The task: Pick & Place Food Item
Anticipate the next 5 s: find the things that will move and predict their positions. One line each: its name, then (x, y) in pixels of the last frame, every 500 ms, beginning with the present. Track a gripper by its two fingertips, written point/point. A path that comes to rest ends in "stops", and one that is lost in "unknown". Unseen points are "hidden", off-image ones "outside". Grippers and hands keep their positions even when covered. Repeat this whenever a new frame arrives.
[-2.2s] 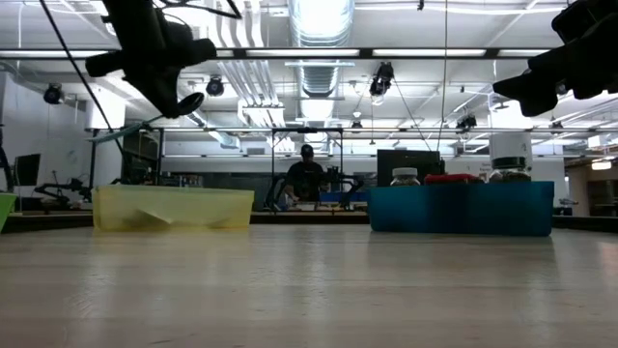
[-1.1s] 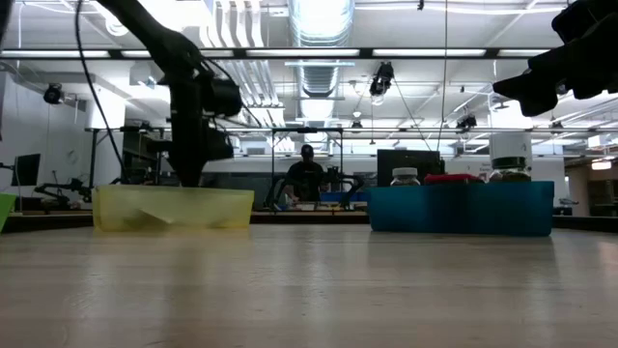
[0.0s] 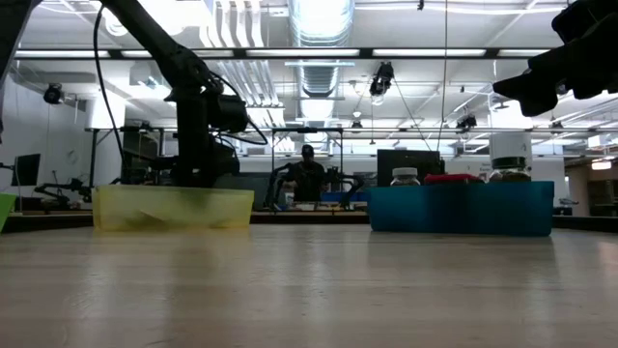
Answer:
robot's left gripper: (190, 207)/(201, 209) (193, 201)/(203, 203) (220, 143)/(229, 142) (241, 78)/(242, 71) (218, 61)/(216, 59) (174, 50)/(174, 49) (146, 57)/(145, 57) (148, 69)/(147, 68) (148, 79)/(147, 79) stops

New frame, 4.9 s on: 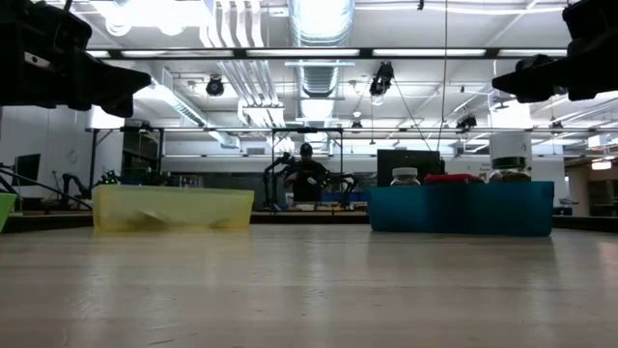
robot's right gripper: (528, 76)/(493, 84) outside (547, 10)/(500, 38) (540, 28)/(496, 56) (539, 49)/(496, 80) stops

